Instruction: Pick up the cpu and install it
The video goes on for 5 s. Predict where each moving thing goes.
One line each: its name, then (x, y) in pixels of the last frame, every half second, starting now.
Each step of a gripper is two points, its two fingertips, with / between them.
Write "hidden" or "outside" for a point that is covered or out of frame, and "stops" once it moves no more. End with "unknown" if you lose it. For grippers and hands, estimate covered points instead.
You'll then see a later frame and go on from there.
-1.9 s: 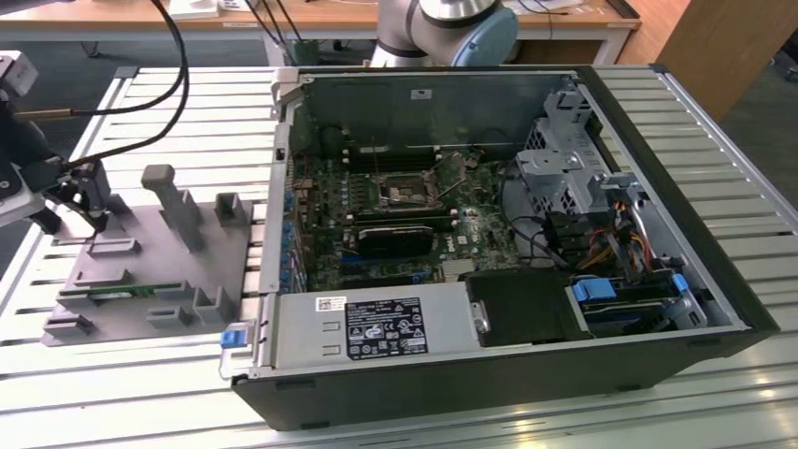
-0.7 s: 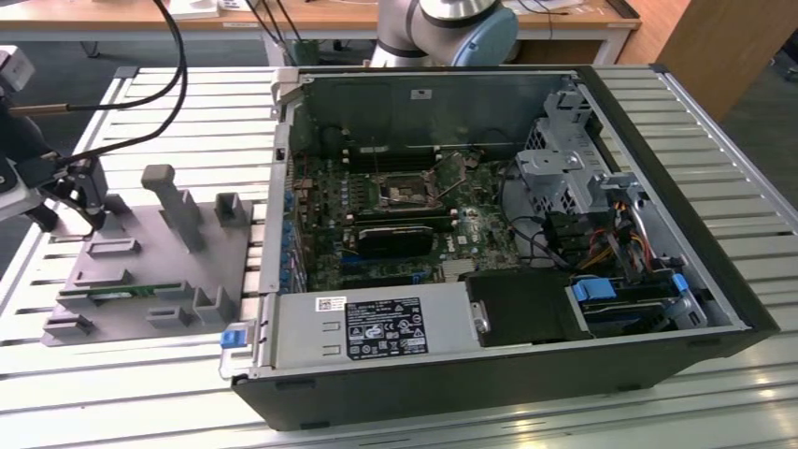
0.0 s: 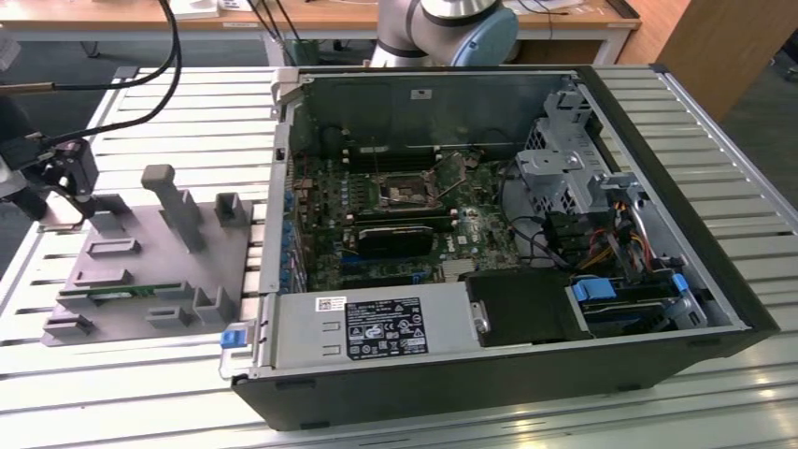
gripper: (97, 232)/(56, 234) (88, 221)/(45, 223) (87, 220)/(44, 223) (87, 219)/(43, 222) (86, 218)/(43, 221) (85, 217)/(41, 220) stops

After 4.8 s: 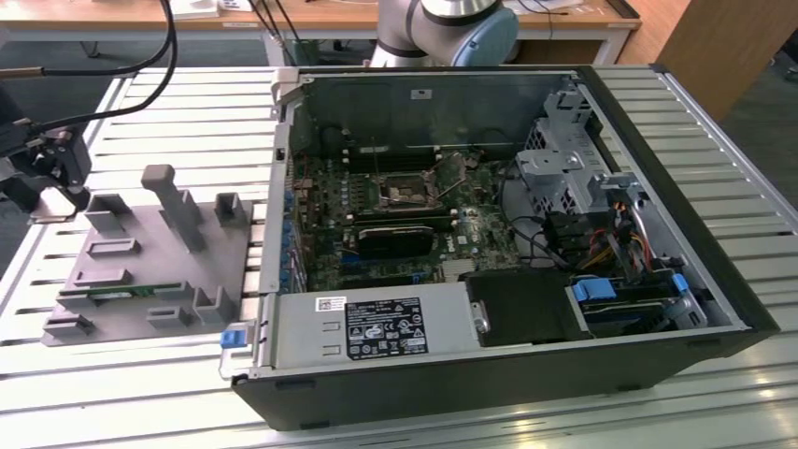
silver square CPU: (54, 206) (50, 201) (46, 197) (39, 192) (31, 185) (23, 178) (17, 171) (12, 164) (6, 156) (1, 148) (0, 143)
gripper: (82, 214)/(38, 216) (82, 213)/(38, 216) (77, 208)/(32, 211) (70, 201)/(24, 204) (64, 194)/(17, 197) (58, 187)/(11, 190) (53, 181)/(5, 183) (49, 175)/outside (42, 167)/outside (36, 160)/outside (31, 153)/outside

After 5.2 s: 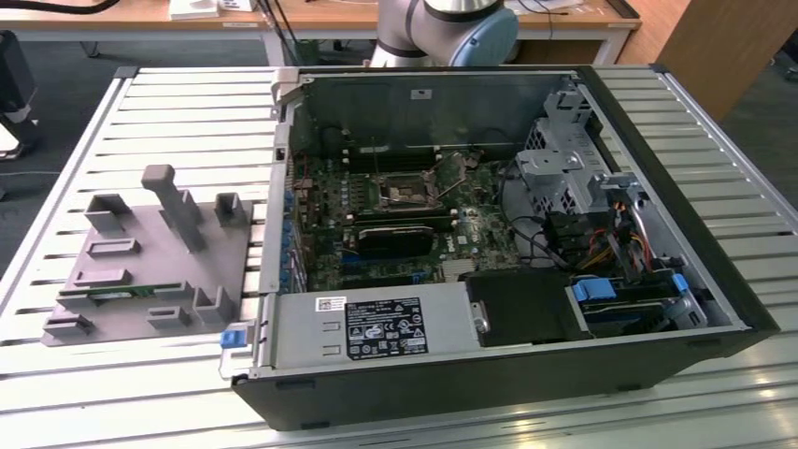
silver square CPU: (0, 141) (0, 136) (0, 125) (0, 117) (0, 114) (0, 114) (2, 113) (11, 112) (24, 112) (36, 111) (44, 110)
gripper: (29, 151)/outside (25, 146)/outside (19, 139)/outside (8, 126)/outside (7, 124)/outside (19, 123)/outside (27, 123)/outside (35, 123)/outside (63, 122)/(8, 124) (72, 122)/(17, 124) (81, 122)/(27, 123)

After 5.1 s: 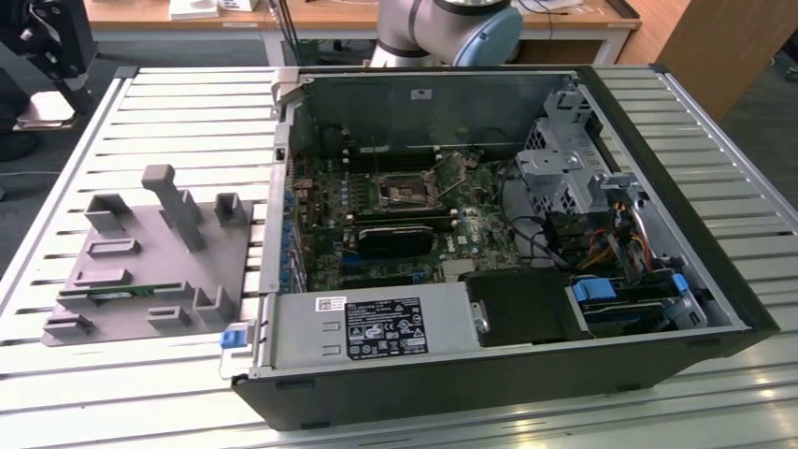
silver square CPU: (46, 110) (54, 110) (72, 109) (94, 109) (106, 109) (115, 108) (122, 107) (127, 107) (132, 107) (137, 106) (145, 106)
gripper: (83, 121)/(29, 123) (90, 121)/(35, 123) (98, 121)/(44, 123) (129, 120)/(76, 122) (142, 119)/(89, 121) (149, 119)/(97, 121) (154, 119)/(102, 121) (159, 119)/(107, 120) (164, 118)/(112, 120) (170, 118)/(118, 120) (179, 117)/(128, 119)

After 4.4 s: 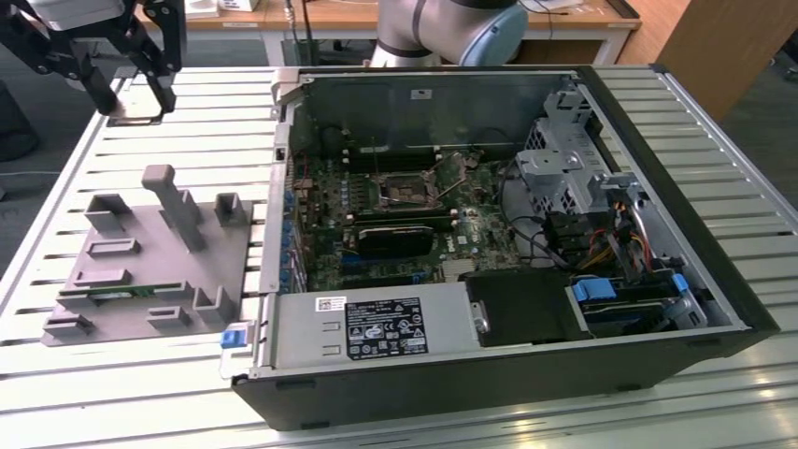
silver square CPU: (136, 106) (144, 106) (151, 105) (159, 105) (167, 105) (173, 104) (180, 104) (186, 104) (193, 104) (199, 104) (206, 104)
gripper: (169, 118)/(117, 120) (178, 118)/(127, 119) (184, 117)/(132, 119) (192, 117)/(142, 119) (198, 117)/(148, 118) (205, 116)/(154, 118) (211, 116)/(160, 118) (217, 116)/(167, 117) (223, 115)/(174, 117) (229, 115)/(180, 117) (236, 115)/(186, 117)

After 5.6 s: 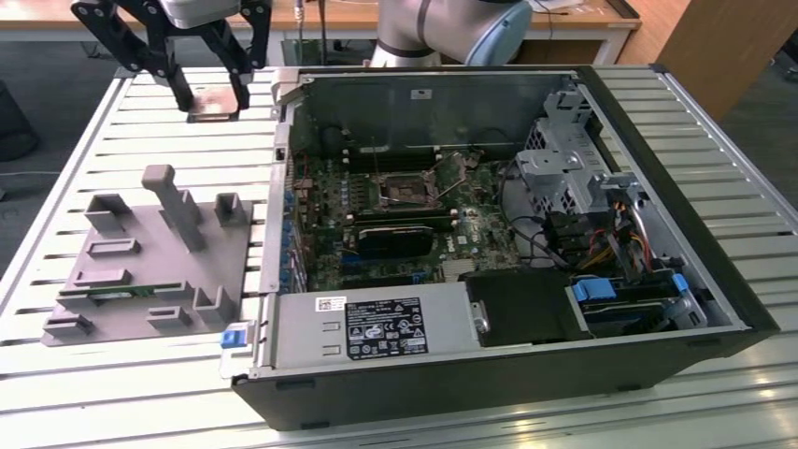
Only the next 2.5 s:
silver square CPU: (213, 104) (219, 103) (229, 102) (242, 101) (249, 99) (257, 97)
gripper: (243, 114)/(193, 116) (249, 114)/(200, 116) (255, 114)/(206, 115) (268, 112)/(220, 113) (276, 109)/(228, 111) (283, 107)/(236, 109)

